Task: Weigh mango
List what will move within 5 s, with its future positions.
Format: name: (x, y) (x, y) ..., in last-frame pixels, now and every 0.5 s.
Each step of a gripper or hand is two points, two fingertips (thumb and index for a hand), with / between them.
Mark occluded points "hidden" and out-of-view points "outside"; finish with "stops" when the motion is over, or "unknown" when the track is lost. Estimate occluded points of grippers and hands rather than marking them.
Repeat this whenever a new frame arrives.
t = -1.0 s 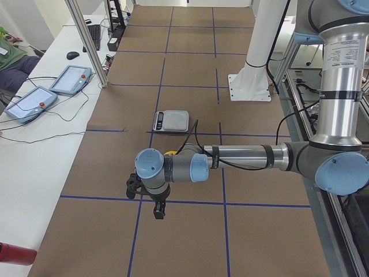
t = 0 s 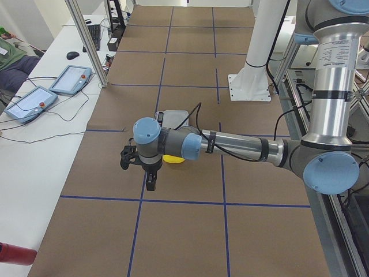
yellow mango: (175, 157) (175, 157) (175, 157) (175, 157) (175, 153) (176, 142) (175, 128) (174, 114) (174, 115) (174, 115) hidden
black robot gripper: (150, 190)/(152, 185) (159, 179)/(160, 172) (168, 167)/(169, 159) (173, 163)/(174, 155) (174, 160)/(175, 152) (174, 148)/(175, 141) (174, 134)/(174, 127) (173, 119)/(174, 113) (173, 120)/(174, 114) (165, 129)/(166, 123) (150, 146)/(152, 141)
human hand: (10, 33)/(13, 36) (10, 32)/(13, 34) (9, 30)/(12, 33) (8, 27)/(10, 31) (6, 25)/(9, 29) outside outside (2, 5)/(3, 8) (2, 3)/(4, 6) (4, 2)/(7, 5) (8, 1)/(10, 4)

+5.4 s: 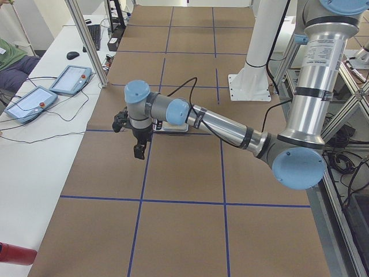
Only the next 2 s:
black robot gripper: (139, 159)/(141, 155) (145, 186)/(147, 183) (148, 198)/(150, 195) (149, 201)/(151, 198) (149, 203)/(151, 200)
human hand: (10, 1)/(13, 3) (19, 1)/(22, 3) (20, 2)/(23, 5) (17, 5)/(20, 8) (15, 6)/(18, 10)

